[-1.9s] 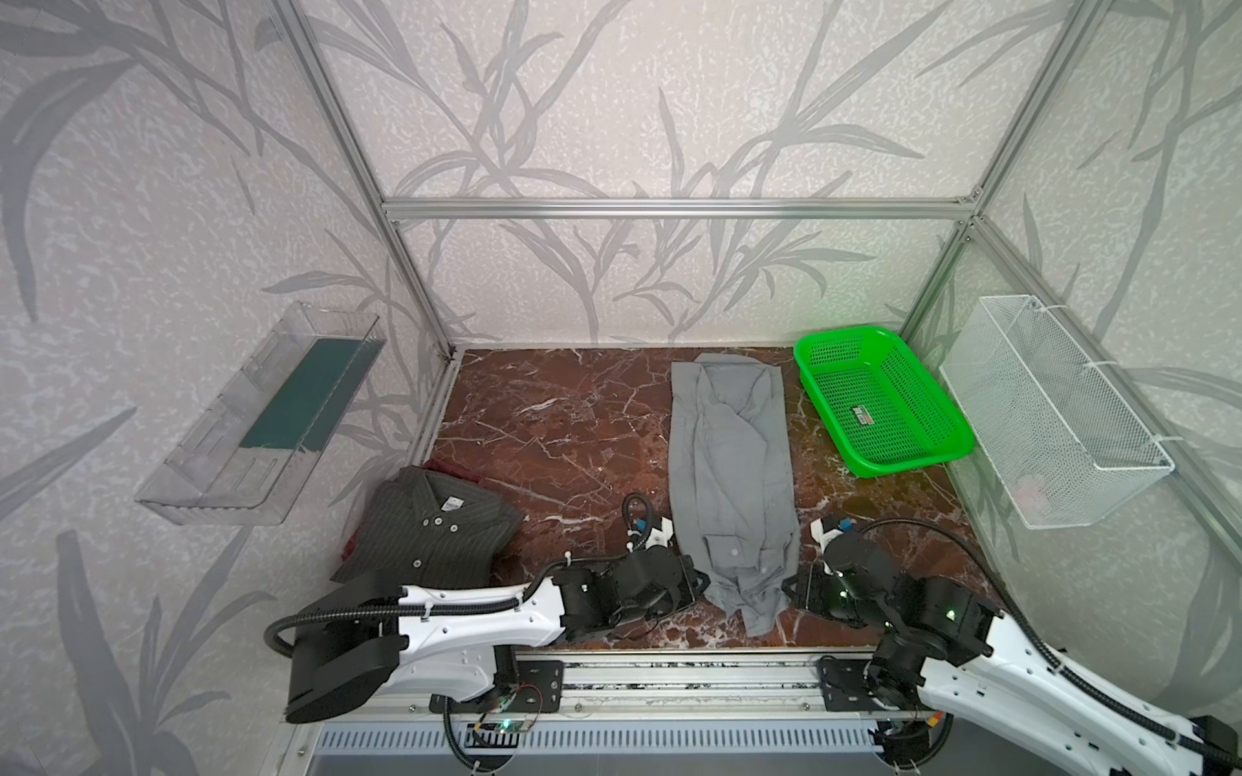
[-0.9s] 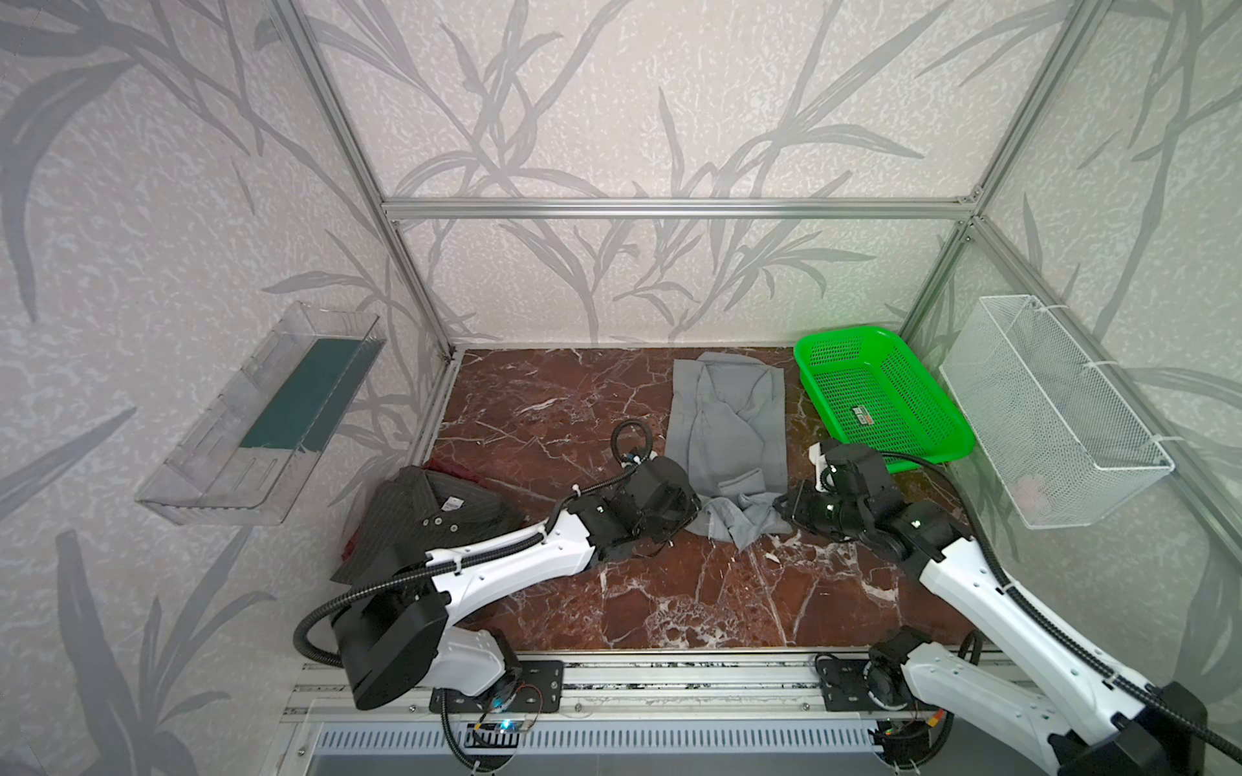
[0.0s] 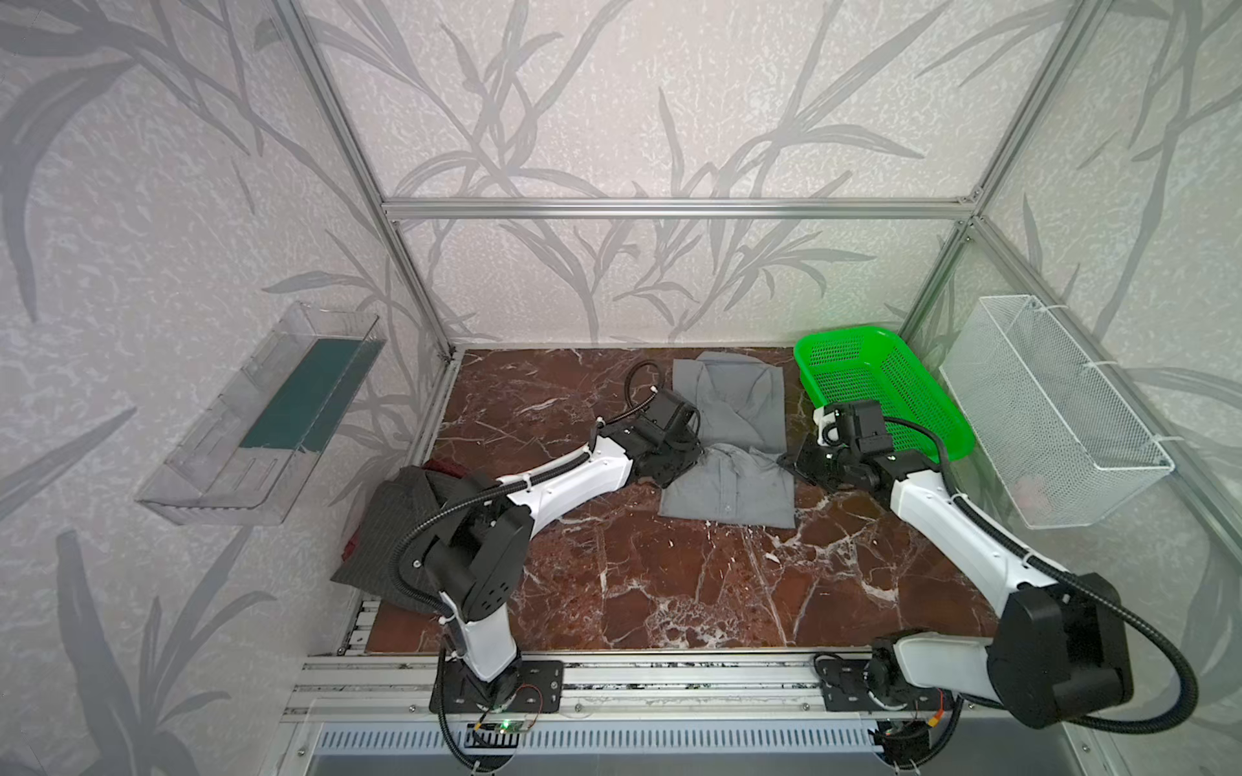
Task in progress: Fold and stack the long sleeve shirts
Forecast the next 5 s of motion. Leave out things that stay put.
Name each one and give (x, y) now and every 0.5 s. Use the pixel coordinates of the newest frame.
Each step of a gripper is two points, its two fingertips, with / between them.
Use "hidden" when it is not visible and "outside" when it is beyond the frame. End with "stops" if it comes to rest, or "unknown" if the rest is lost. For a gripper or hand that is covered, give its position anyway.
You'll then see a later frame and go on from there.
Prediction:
grey long sleeve shirt: (730, 440) (730, 436) (730, 435) (728, 432) (728, 431) (718, 449) (694, 497) (670, 544) (657, 572) (666, 564) (684, 556)
robot's left gripper: (692, 455)/(692, 455) (692, 449)/(692, 449) (692, 446)/(692, 446) (683, 429)/(698, 419) (663, 436)/(682, 425) (643, 479)/(664, 470) (633, 515)/(657, 506) (578, 549)/(612, 537) (563, 573)/(598, 561) (563, 568)/(599, 556) (567, 563)/(605, 552)
robot's right gripper: (779, 460)/(779, 460) (778, 451)/(778, 451) (775, 451)/(775, 451) (773, 433)/(783, 442) (754, 452)/(761, 456) (747, 446)/(750, 448) (742, 464)/(747, 467) (649, 569)/(657, 571) (641, 514)/(656, 514) (674, 519)/(687, 517) (737, 501)/(746, 505)

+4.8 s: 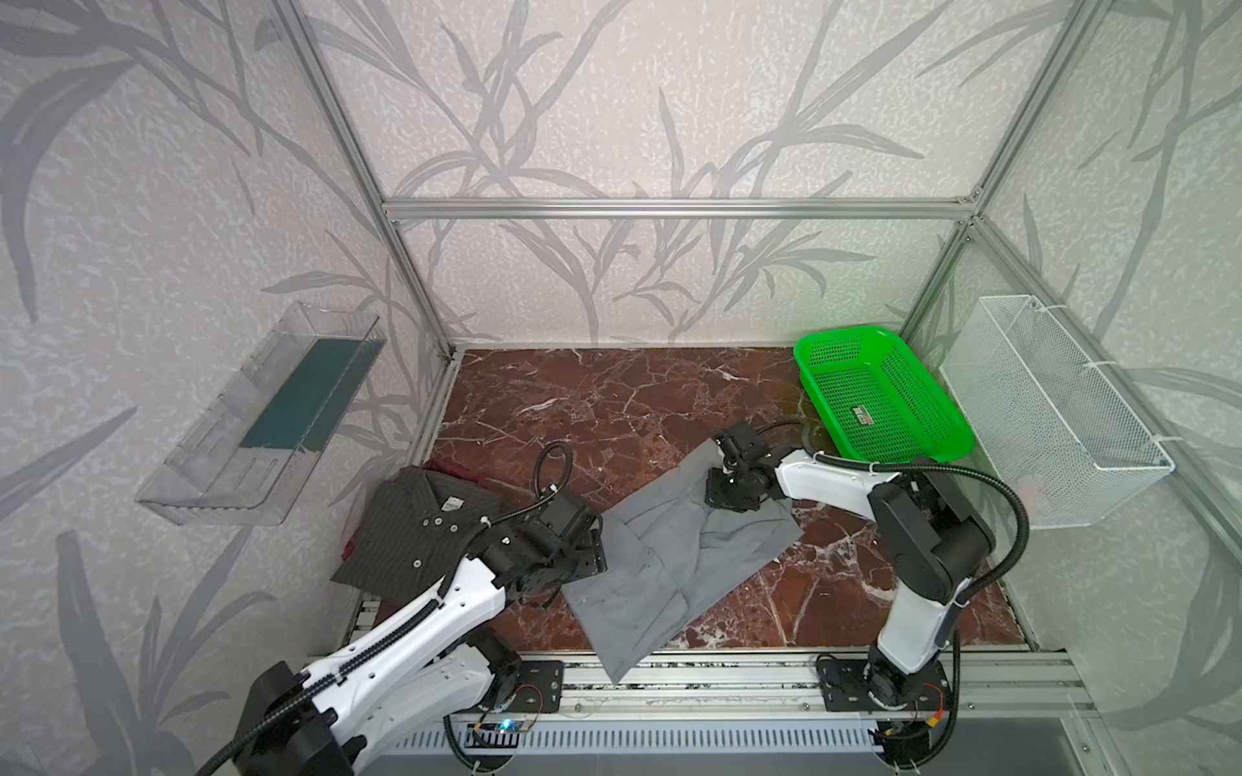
grey long sleeve shirt: (675, 555) (698, 557) (720, 559) (720, 559) (720, 545) (720, 545) (718, 545) (694, 542) (666, 536) (644, 532) (642, 528)
robot's left gripper: (565, 565)/(601, 553) (577, 556)/(618, 547) (588, 559)/(627, 548) (592, 554)/(631, 544) (594, 568)/(634, 553) (617, 560)/(642, 549) (628, 557)/(628, 557) (600, 553)/(601, 553) (572, 536)/(573, 536) (555, 513)/(555, 513) (563, 497)/(564, 497)
robot's right gripper: (708, 502)/(719, 504) (757, 519)/(768, 524) (677, 525)/(687, 525) (668, 540)/(674, 540) (671, 527)/(677, 528) (670, 527)/(675, 528) (670, 528)/(674, 529) (681, 524)/(691, 524) (722, 510)/(733, 512) (745, 516)/(757, 519) (738, 525)/(749, 529)

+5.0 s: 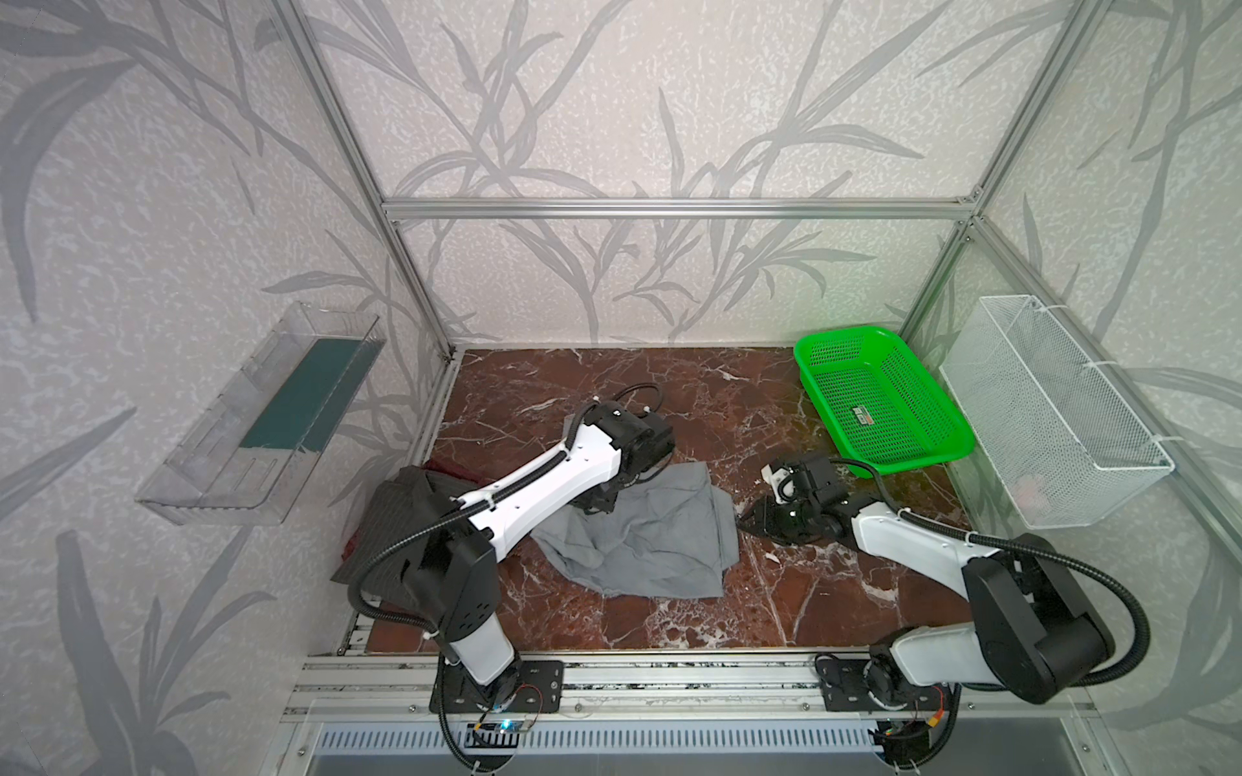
grey long sleeve shirt: (642, 528) (657, 524) (671, 520) (678, 520) (686, 520) stops
robot's left gripper: (563, 497)/(564, 497) (606, 488)/(606, 489) (632, 488)/(632, 488) (655, 497)/(656, 497) (670, 507)/(671, 507) (694, 518)/(694, 518) (703, 521)/(712, 525) (693, 508)/(741, 522) (659, 483)/(713, 492) (659, 544)/(696, 551) (689, 562)/(726, 567)
robot's right gripper: (738, 525)/(749, 529) (732, 525)/(741, 529) (730, 529)/(739, 533) (728, 526)/(736, 530) (727, 525)/(736, 529) (728, 523)/(736, 528) (731, 521)/(739, 526) (732, 521)/(740, 525) (760, 502)/(768, 505) (733, 482)/(738, 484) (728, 490)/(733, 493)

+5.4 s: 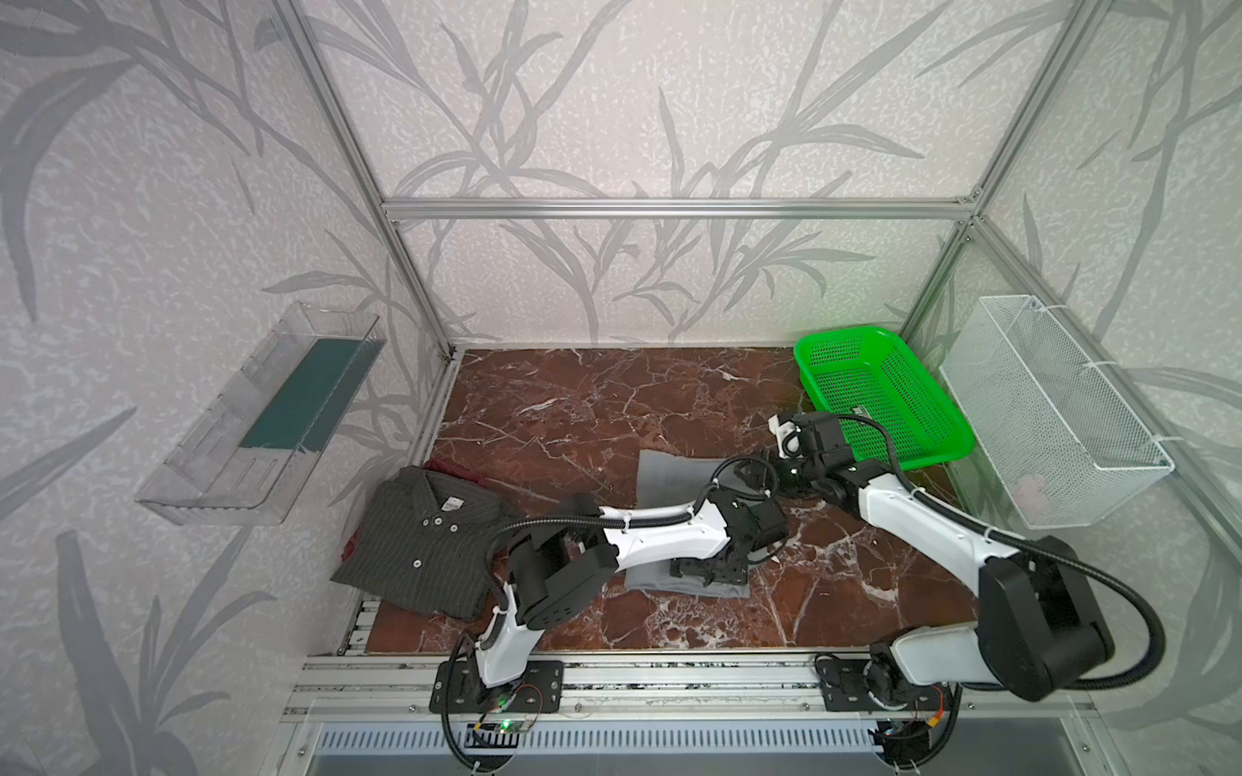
grey long sleeve shirt: (693, 524) (692, 522) (691, 521) (693, 520) (697, 520) (709, 517) (788, 499) (808, 507) (753, 521) (695, 528) (675, 540)
robot's left gripper: (683, 567)/(726, 572) (678, 538)/(726, 544) (671, 534)/(715, 538) (675, 540)/(718, 542) (674, 540)/(718, 542) (663, 528)/(710, 528) (643, 487)/(694, 481) (614, 518)/(660, 508) (579, 533)/(621, 517) (545, 558)/(587, 540) (512, 566)/(556, 542)
robot's right gripper: (735, 471)/(755, 477) (750, 523)/(772, 528) (741, 521)/(760, 526) (728, 515)/(742, 519) (732, 521)/(737, 522) (755, 515)/(758, 516) (807, 475)/(810, 474) (825, 484)/(829, 482) (720, 485)/(722, 482) (648, 528)/(652, 525) (614, 560)/(633, 547)

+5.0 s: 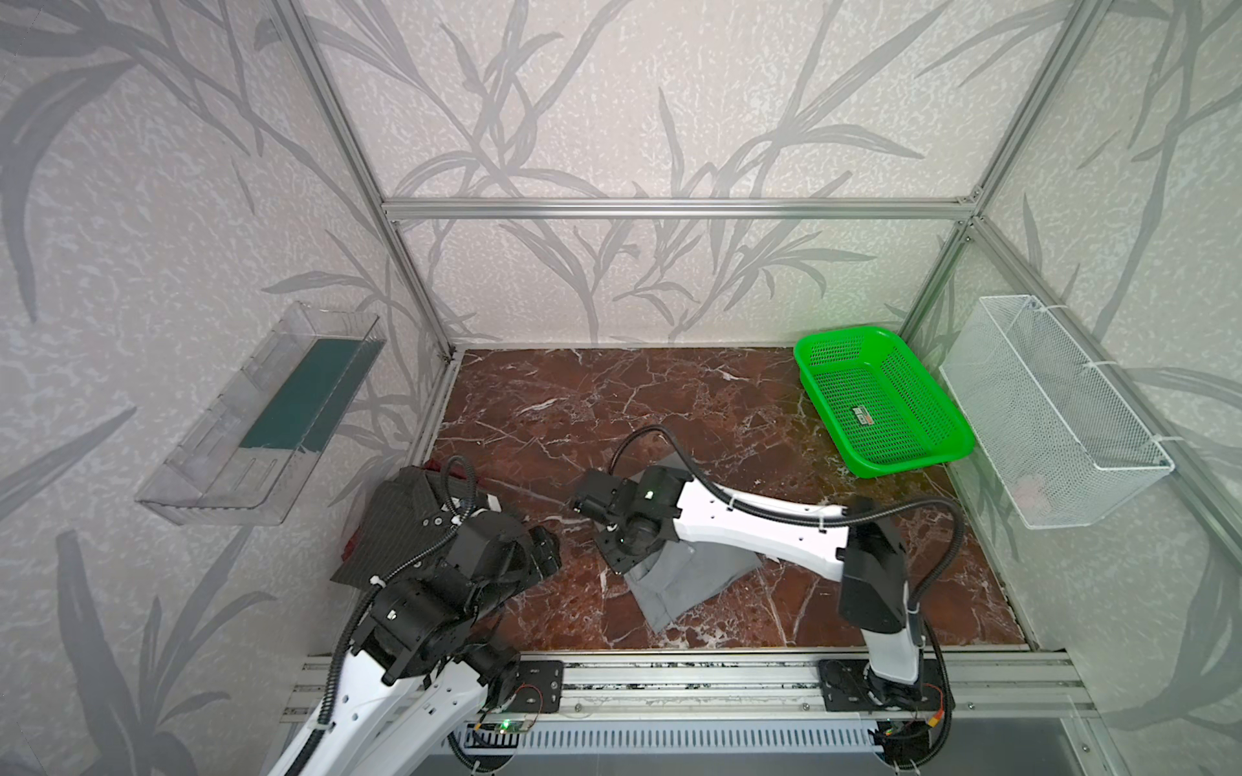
grey long sleeve shirt: (673, 541) (673, 541) (674, 545) (679, 556) (672, 564) (681, 566) (694, 568) (705, 571) (695, 576) stops
robot's left gripper: (512, 566)/(555, 541) (535, 578)/(577, 554) (550, 572)/(591, 550) (595, 515)/(636, 502) (603, 494)/(645, 484) (583, 579)/(628, 568) (584, 604)/(628, 592) (594, 546)/(638, 537) (571, 596)/(621, 585) (598, 613)/(643, 598) (628, 611)/(663, 592)
robot's right gripper: (614, 558)/(633, 545) (719, 510)/(730, 509) (705, 553)/(714, 552) (738, 599)/(749, 602) (674, 604)/(690, 605) (725, 523)/(731, 523) (739, 540)/(741, 541) (769, 586)/(771, 587) (726, 562)/(759, 565) (747, 566)/(778, 565) (733, 569)/(760, 567)

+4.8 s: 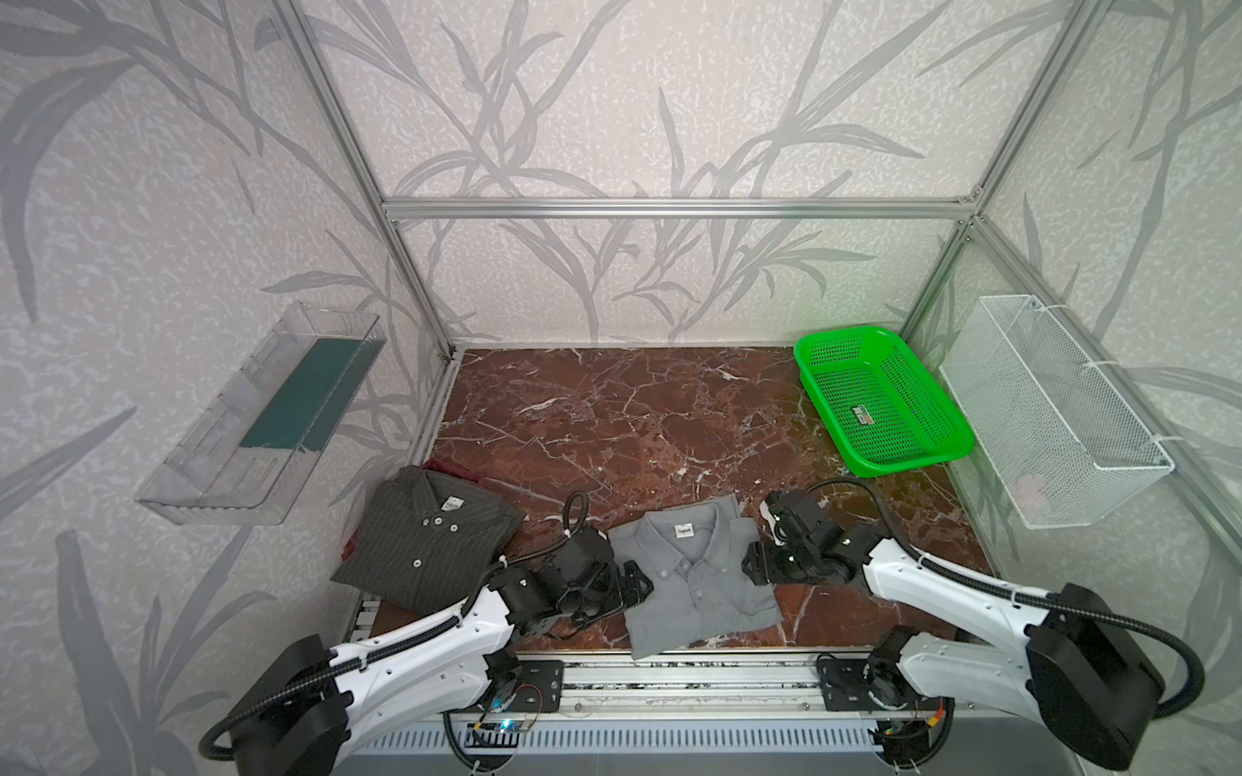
grey long sleeve shirt: (695, 576) (695, 575) (671, 566) (594, 537) (505, 520) (468, 528) (443, 535) (423, 548) stops
robot's left gripper: (613, 609)/(652, 590) (644, 609)/(669, 594) (660, 591)/(661, 591) (571, 521)/(572, 521) (484, 519)/(485, 518) (421, 530)/(422, 529) (400, 534)/(401, 533) (385, 536)/(437, 495) (412, 524)/(464, 487) (429, 498)/(477, 462) (460, 468)/(508, 445)
robot's right gripper: (743, 569)/(772, 567) (724, 566)/(748, 564) (701, 582)/(703, 581) (617, 535)/(619, 535) (525, 541)/(527, 540) (466, 562)/(468, 561) (445, 565)/(448, 565) (447, 566)/(449, 565) (457, 567)/(477, 560) (495, 493)/(534, 477) (729, 419)/(778, 414)

